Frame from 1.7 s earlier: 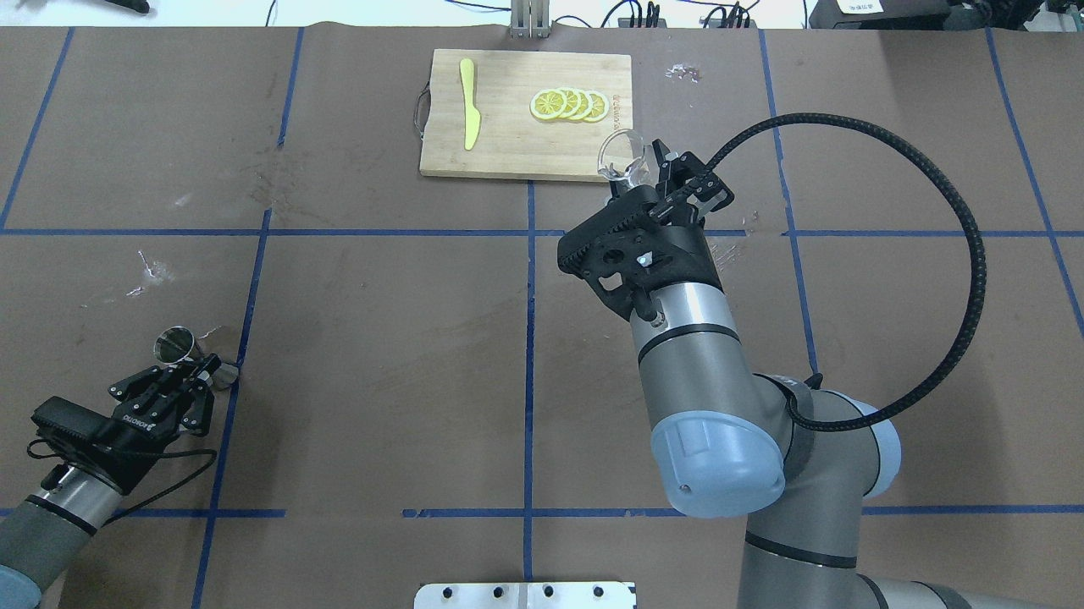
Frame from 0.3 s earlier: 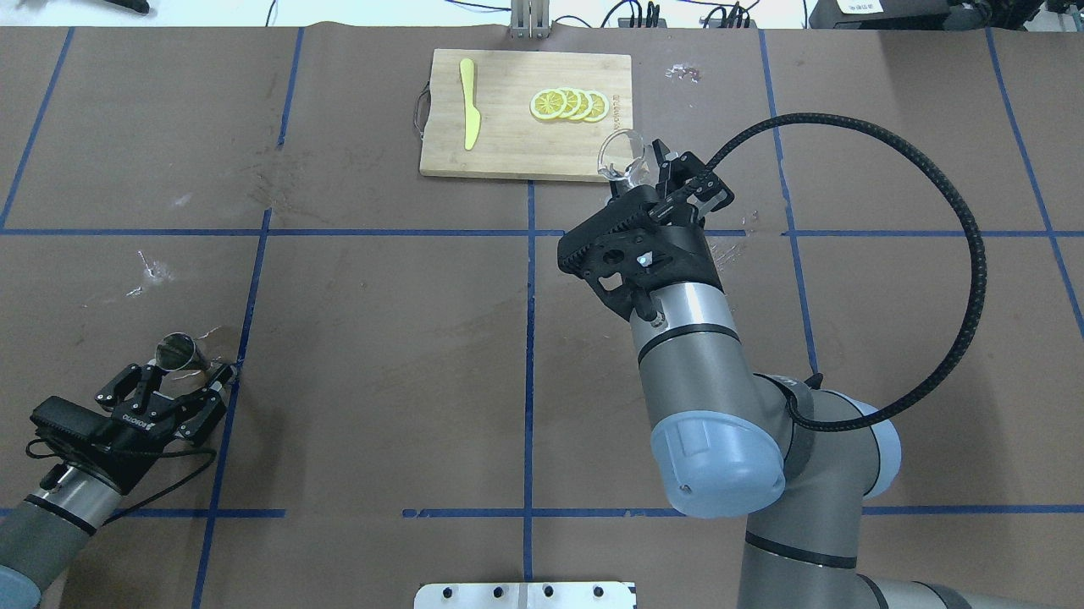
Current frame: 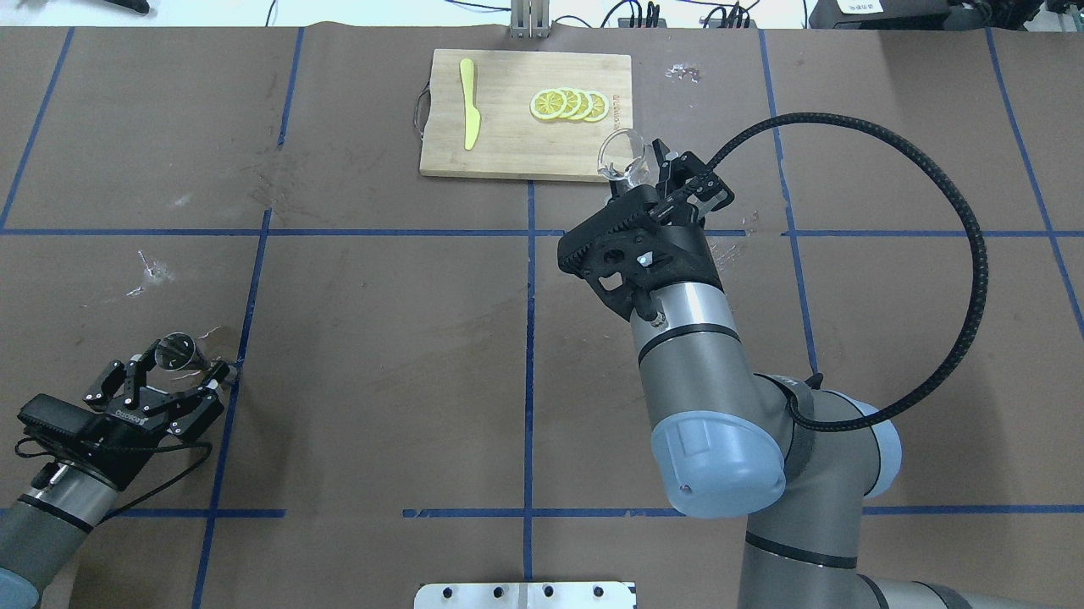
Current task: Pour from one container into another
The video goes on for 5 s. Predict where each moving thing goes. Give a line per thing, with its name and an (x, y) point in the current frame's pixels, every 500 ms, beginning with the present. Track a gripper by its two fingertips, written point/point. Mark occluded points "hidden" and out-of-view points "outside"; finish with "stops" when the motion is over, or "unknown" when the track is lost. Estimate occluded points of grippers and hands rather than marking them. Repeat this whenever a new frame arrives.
small clear glass cup: (623, 159) (623, 159) (623, 159) (623, 159) (623, 159) (623, 159) (625, 158) (626, 158) (638, 164) (687, 189) (749, 218)
robot's left gripper: (170, 345)/(227, 365) (154, 328)/(213, 349) (135, 288)/(199, 315) (115, 210)/(178, 251) (30, 137)/(90, 192) outside outside outside outside outside outside
robot's right gripper: (619, 173)/(657, 146) (618, 173)/(657, 146) (618, 173)/(656, 146) (618, 173)/(656, 146) (619, 173)/(657, 146) (619, 174)/(657, 147) (620, 174)/(659, 147) (621, 173)/(659, 146) (620, 174)/(659, 147) (670, 197)/(711, 175) (726, 220)/(768, 207)

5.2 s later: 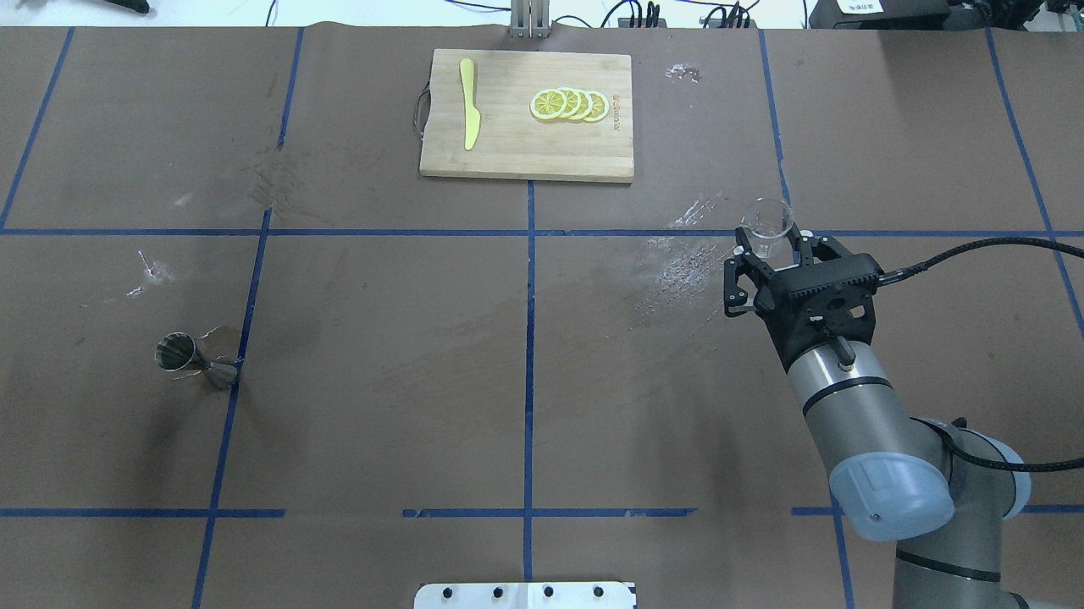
small clear glass cup: (767, 227) (784, 249) (804, 301) (817, 325) (829, 337) (837, 345) stops
robot's right gripper: (740, 230)/(781, 219) (772, 274)/(812, 269) (779, 306)/(817, 302) (792, 321)/(827, 318) (801, 330)/(835, 326) (815, 334)/(849, 331) (814, 338)/(848, 335) (803, 343)/(857, 337) (797, 344)/(861, 338) (803, 338)/(868, 331) (812, 314)/(882, 306)

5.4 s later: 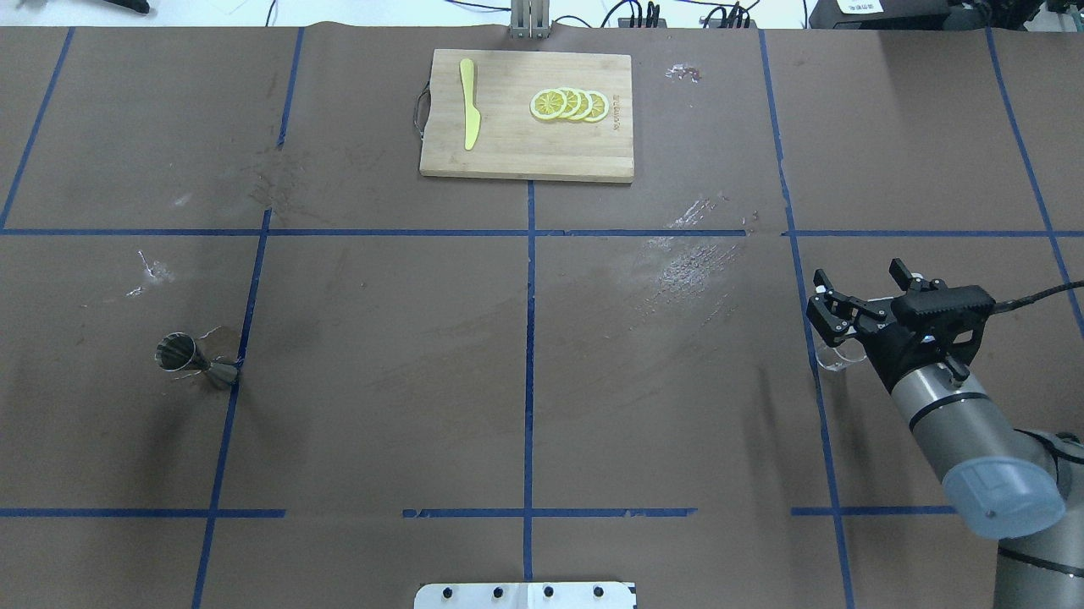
robot's right gripper: (821, 272)/(891, 262) (881, 235)/(951, 222) (1030, 206)/outside outside outside outside stops

